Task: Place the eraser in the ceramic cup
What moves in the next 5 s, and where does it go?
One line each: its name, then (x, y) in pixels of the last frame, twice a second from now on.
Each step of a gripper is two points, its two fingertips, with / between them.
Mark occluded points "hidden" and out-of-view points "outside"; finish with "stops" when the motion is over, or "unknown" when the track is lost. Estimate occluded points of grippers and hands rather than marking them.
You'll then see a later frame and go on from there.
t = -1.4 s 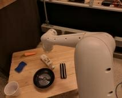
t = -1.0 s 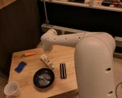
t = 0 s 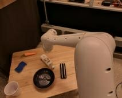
robot's right gripper: (46, 52)/(47, 52) (46, 52)/(48, 52) (46, 52)/(47, 52) (46, 52)/(47, 52) (46, 52)/(47, 52) (46, 52)/(48, 52) (47, 52)/(48, 52) (57, 51)/(58, 51) (59, 50)/(64, 50) (56, 56)/(66, 57) (56, 59)/(66, 59)

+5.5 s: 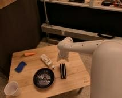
black striped eraser: (63, 71) (63, 71) (63, 71) (63, 71) (63, 71) (61, 70) (58, 63) (49, 52) (37, 50) (32, 50) (27, 52)
robot's right gripper: (57, 60)/(67, 60) (56, 66)/(66, 66) (57, 65)/(66, 65) (58, 64)/(67, 63) (60, 64)/(62, 64) (59, 63)/(60, 63) (57, 55)/(59, 54) (49, 44)/(50, 44) (33, 41)/(35, 41) (30, 40)/(32, 40) (25, 42)/(27, 41)

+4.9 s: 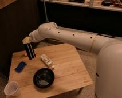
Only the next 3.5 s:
black striped eraser: (29, 51) (20, 59) (13, 66) (11, 72) (8, 78) (7, 82) (6, 83) (6, 82)
robot's right gripper: (27, 41)/(29, 40) (16, 47)/(18, 47) (7, 56)/(9, 55) (4, 61)/(5, 60) (4, 66)/(5, 65) (2, 71)/(2, 69) outside/(1, 70) outside/(0, 68)

